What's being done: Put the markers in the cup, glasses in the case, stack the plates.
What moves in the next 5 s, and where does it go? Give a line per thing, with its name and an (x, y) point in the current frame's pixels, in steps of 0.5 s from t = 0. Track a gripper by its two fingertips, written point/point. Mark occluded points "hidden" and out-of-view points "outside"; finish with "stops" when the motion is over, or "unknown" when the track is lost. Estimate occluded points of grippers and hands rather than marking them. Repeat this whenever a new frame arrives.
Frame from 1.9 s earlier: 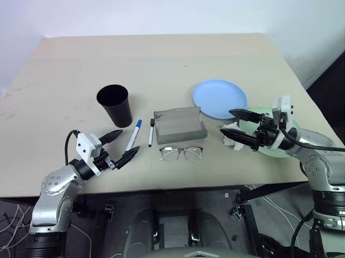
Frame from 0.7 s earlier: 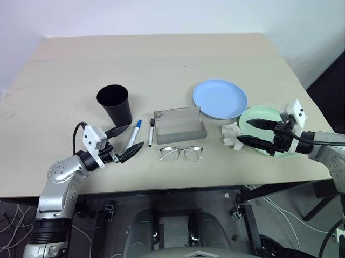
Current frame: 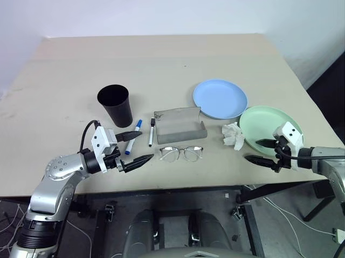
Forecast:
green plate: (271, 131) (271, 131) (273, 117) (278, 103) (277, 87) (233, 82) (229, 86) (226, 90) (222, 93) stops
blue plate: (220, 99) (220, 99) (220, 94) stops
crumpled white tissue: (233, 135) (233, 135) (235, 135) (236, 135) (236, 135) (236, 135) (236, 135) (236, 135) (236, 135) (236, 135) (238, 126)
left gripper: (143, 133)/(154, 155) (147, 133)/(158, 155) (148, 132)/(159, 154) (149, 132)/(159, 154) (148, 131)/(159, 153) (147, 131)/(158, 152) (146, 131)/(158, 152) (146, 130)/(158, 151) (146, 130)/(158, 151) (147, 128)/(159, 149) (148, 127)/(160, 148)
right gripper: (256, 142)/(244, 157) (253, 144)/(249, 150) (261, 128)/(256, 134) (269, 114)/(264, 119) (268, 99)/(263, 104) (225, 90)/(220, 94) (223, 87)/(216, 95) (221, 84)/(212, 96) (227, 86)/(216, 104) (241, 116)/(231, 128) (238, 121)/(235, 124)

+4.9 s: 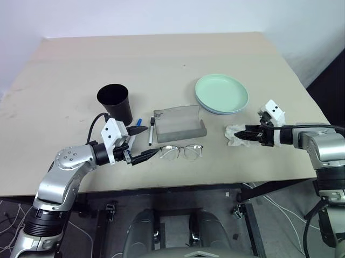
crumpled white tissue: (238, 135) (237, 87) (229, 90) (225, 89) (226, 87) stops
left gripper: (148, 127)/(160, 149) (149, 126)/(161, 147) (149, 125)/(162, 146) (148, 125)/(161, 145) (144, 126)/(158, 146) (143, 126)/(157, 145) (143, 129)/(157, 148) (142, 132)/(157, 151) stops
right gripper: (237, 132)/(234, 134) (240, 80)/(237, 83) (233, 82)/(224, 92) (221, 81)/(209, 93) (201, 104)/(195, 117) (185, 128)/(184, 144) (179, 139)/(180, 156) (178, 143)/(181, 160) (179, 145)/(182, 158) (179, 148)/(181, 156) (178, 141)/(180, 146)

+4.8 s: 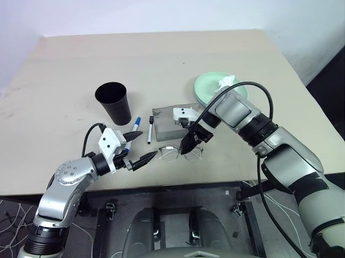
thin-framed glasses: (181, 154) (179, 132) (176, 111) (176, 116) (178, 129) (179, 130) (179, 129) (180, 130) (180, 130) (180, 131) (178, 134)
left gripper: (143, 132)/(157, 151) (141, 135)/(155, 153) (138, 137)/(153, 155) (136, 138)/(151, 156) (135, 139)/(151, 156) (136, 139)/(151, 156) (136, 138)/(152, 156) (137, 135)/(152, 154) (138, 133)/(153, 152) stops
right gripper: (179, 150)/(181, 154) (178, 128)/(178, 133) (176, 107)/(176, 111) (175, 111)/(175, 115) (176, 125)/(177, 128) (176, 126)/(177, 131) (176, 125)/(179, 134) (178, 121)/(180, 129) (180, 108)/(182, 113) (183, 96)/(184, 98) (185, 110)/(187, 112)

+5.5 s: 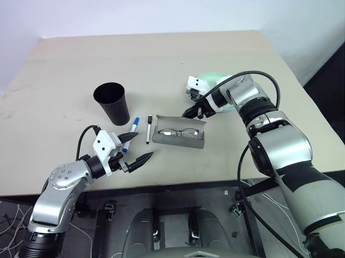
blue-capped marker: (132, 134) (132, 134) (132, 134) (132, 134) (132, 134) (132, 134) (131, 134) (127, 134) (141, 123) (155, 83) (120, 60)
left gripper: (139, 133)/(154, 152) (139, 131)/(155, 149) (136, 130)/(152, 147) (120, 130)/(140, 141) (119, 133)/(140, 137) (121, 134)/(140, 137) (122, 136)/(137, 137) (123, 137)/(128, 138) (136, 127)/(141, 130) (148, 92)/(154, 96) (115, 70)/(123, 72)
right gripper: (182, 114)/(182, 117) (180, 130)/(180, 132) (178, 132)/(178, 135) (181, 118)/(181, 121) (187, 107)/(187, 110) (191, 101)/(189, 112) (195, 97)/(190, 115) (196, 96)/(190, 114) (193, 98)/(187, 116) (192, 94)/(187, 112) (194, 94)/(188, 112)

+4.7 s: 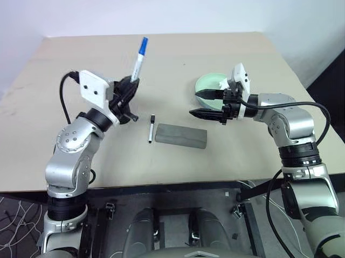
blue-capped marker: (137, 66) (108, 57) (107, 68) (107, 74) (108, 74) (115, 90) (120, 101) stops
left gripper: (132, 76)/(139, 79) (104, 66)/(112, 68) (102, 77)/(109, 79) (103, 82)/(110, 84) (104, 83)/(111, 84) (102, 81)/(116, 85) (98, 79)/(121, 89) (107, 89)/(131, 100) (121, 106)/(143, 114) (133, 123)/(153, 127) (143, 134)/(158, 134)
right gripper: (195, 94)/(189, 112) (194, 95)/(188, 113) (195, 95)/(189, 113) (196, 95)/(189, 114) (197, 95)/(190, 114) (197, 96)/(190, 115) (197, 97)/(190, 116) (199, 95)/(193, 113) (204, 92)/(197, 110) (210, 90)/(202, 108) (214, 88)/(205, 107)

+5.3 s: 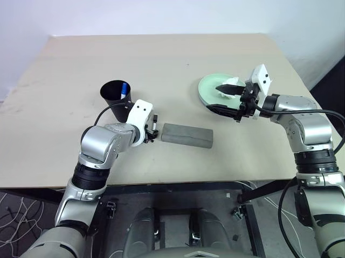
blue-capped marker: (123, 99) (123, 99) (123, 99) hidden (123, 99) (123, 99) (123, 99) (126, 105) (128, 111) (126, 109) (121, 100)
black-capped marker: (154, 128) (148, 128) (150, 100) (138, 63) (115, 57) (109, 66) (112, 73) (117, 88) (123, 107) (125, 111) (125, 104)
left gripper: (147, 134)/(157, 134) (143, 130)/(147, 132) (145, 103)/(150, 105) (133, 70)/(139, 73) (112, 64)/(118, 66) (106, 74)/(112, 76) (109, 80)/(115, 82) (105, 81)/(117, 85) (100, 82)/(119, 90) (94, 81)/(118, 88) (90, 76)/(114, 81)
right gripper: (215, 88)/(206, 106) (216, 88)/(206, 105) (214, 87)/(204, 105) (211, 86)/(202, 104) (205, 85)/(198, 103) (206, 89)/(198, 108) (207, 88)/(199, 107) stops

